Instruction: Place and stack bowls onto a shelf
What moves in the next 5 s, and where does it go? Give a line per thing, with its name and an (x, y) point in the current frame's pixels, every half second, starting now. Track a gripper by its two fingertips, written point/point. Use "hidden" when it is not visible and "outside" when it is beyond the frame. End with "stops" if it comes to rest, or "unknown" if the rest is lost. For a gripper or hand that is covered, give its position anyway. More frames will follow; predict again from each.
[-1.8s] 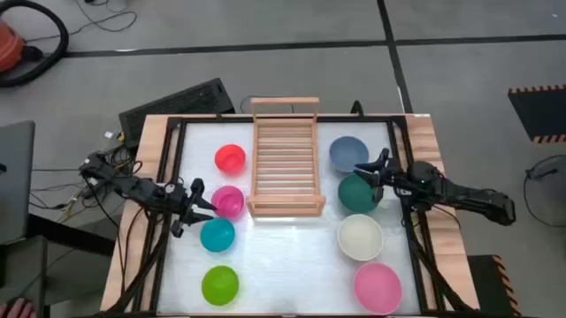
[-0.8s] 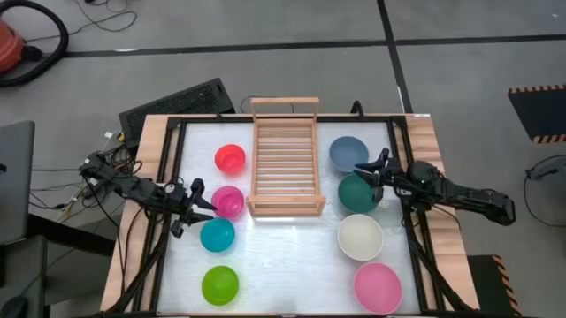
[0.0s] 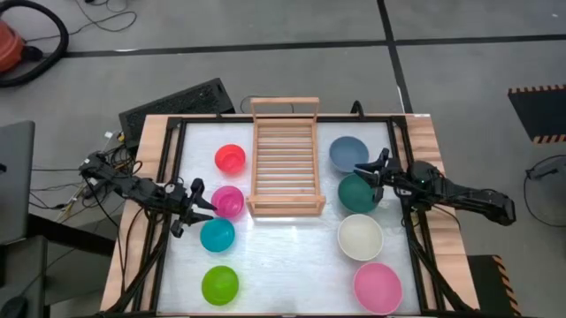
slate blue bowl: (348, 155) (348, 155) (348, 155) (348, 155) (348, 155) (348, 155) (348, 155) (348, 155) (347, 152) (338, 127) (320, 113)
robot's left gripper: (217, 211)/(214, 218) (215, 183)/(215, 190) (204, 163)/(203, 165) (197, 152)/(194, 152) (186, 141)/(182, 139) (169, 124)/(167, 124) (172, 125)/(170, 125) stops
robot's right gripper: (353, 171)/(354, 166) (353, 171)/(354, 166) (370, 155)/(368, 152) (386, 142)/(384, 139) (387, 116)/(392, 114) (369, 145)/(383, 141) (361, 150)/(374, 148) (360, 160)/(372, 159) (366, 156)/(366, 156) (354, 127)/(354, 127) (334, 102)/(334, 102)

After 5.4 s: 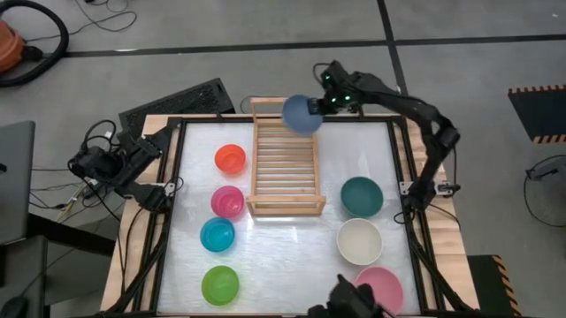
slate blue bowl: (302, 115) (297, 131) (297, 131) (296, 131) (300, 132) (302, 134) (298, 142) (293, 150) (291, 154) stops
robot's right gripper: (317, 114)/(317, 113) (313, 129)/(313, 129) (315, 126)/(316, 126) (311, 130)/(312, 130) (313, 133)/(314, 132) (316, 129)/(316, 128) (308, 141)/(309, 141) (307, 143)/(307, 143) (307, 146)/(308, 146) (306, 148)/(308, 147) (305, 145)/(312, 142)

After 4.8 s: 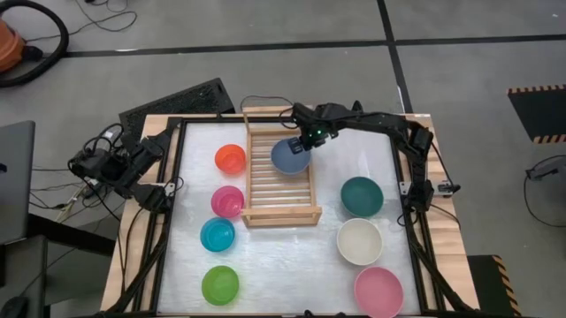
robot's left gripper: (173, 129)/(174, 127) (173, 129)/(175, 127) (176, 130)/(177, 129) (192, 139)/(196, 142) (212, 136)/(212, 136) (239, 125)/(239, 125) (257, 128)/(257, 128) (254, 114)/(254, 114) (264, 114)/(264, 114) (272, 120)/(272, 120) (271, 115)/(271, 115)
robot's right gripper: (305, 147)/(309, 146) (305, 133)/(313, 129) (296, 115)/(301, 110) (297, 87)/(303, 81) (309, 89)/(315, 83) (330, 92)/(334, 85) (344, 104)/(347, 95) (338, 107)/(341, 99) (335, 109)/(337, 101) stops

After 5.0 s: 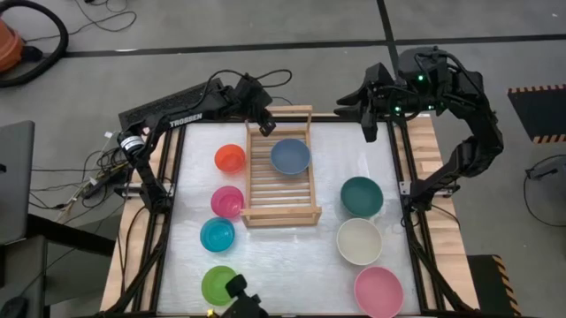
robot's left gripper: (271, 115)/(271, 115) (269, 108)/(269, 108) (264, 127)/(264, 127) (243, 119)/(243, 119) (252, 114)/(252, 114) (242, 94)/(242, 94) (203, 83)/(205, 86) (204, 93)/(206, 96) (204, 92)/(206, 95) (206, 93)/(209, 97) (209, 95)/(212, 100)
robot's right gripper: (334, 112)/(336, 104) (334, 112)/(336, 104) (335, 114)/(337, 105) (335, 114)/(337, 105) (336, 115)/(338, 106) (338, 139)/(343, 132) (304, 159)/(307, 149) (306, 143)/(311, 137) (309, 146)/(315, 141) (304, 147)/(315, 143) (307, 149)/(320, 146)

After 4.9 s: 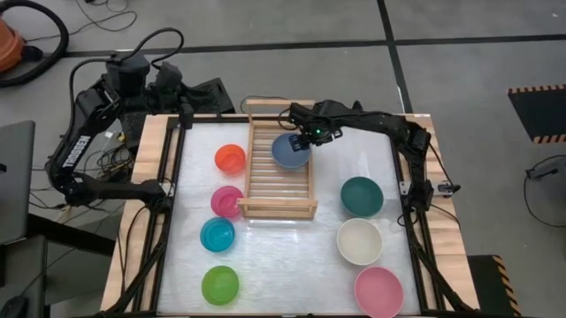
dark green bowl: (362, 197) (362, 197) (362, 197) (362, 197) (362, 197) (362, 197) (362, 197) (361, 196) (359, 194) (356, 191) (327, 150)
robot's right gripper: (306, 147)/(318, 144) (307, 154)/(316, 151) (312, 149)/(312, 149) (310, 141)/(312, 141) (309, 139)/(311, 139) (308, 135)/(315, 133) (349, 154)/(356, 149) (369, 178)/(377, 175) (375, 187)/(382, 184) (374, 186)/(374, 186) (350, 138)/(351, 138)

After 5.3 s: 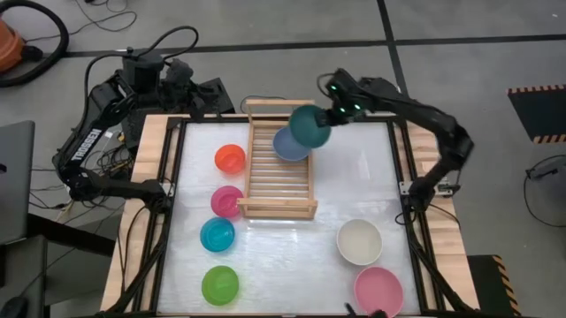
dark green bowl: (310, 126) (298, 136) (296, 136) (294, 137) (293, 138) stops
robot's left gripper: (214, 91)/(218, 95) (214, 91)/(218, 95) (214, 91)/(218, 96) (214, 91)/(218, 96) (214, 91)/(218, 96) (214, 91)/(218, 96) (214, 91)/(218, 95) (214, 91)/(218, 95) (214, 92)/(218, 96) (215, 94)/(219, 98) (250, 125)/(251, 130)
robot's right gripper: (326, 123)/(327, 123) (314, 133)/(314, 133) (314, 130)/(314, 130) (310, 128)/(312, 128) (304, 128)/(311, 126) (306, 125)/(306, 125) (311, 133)/(311, 133) (308, 128)/(308, 128) (307, 137)/(308, 137) (307, 132)/(308, 131) (341, 180)/(344, 175)

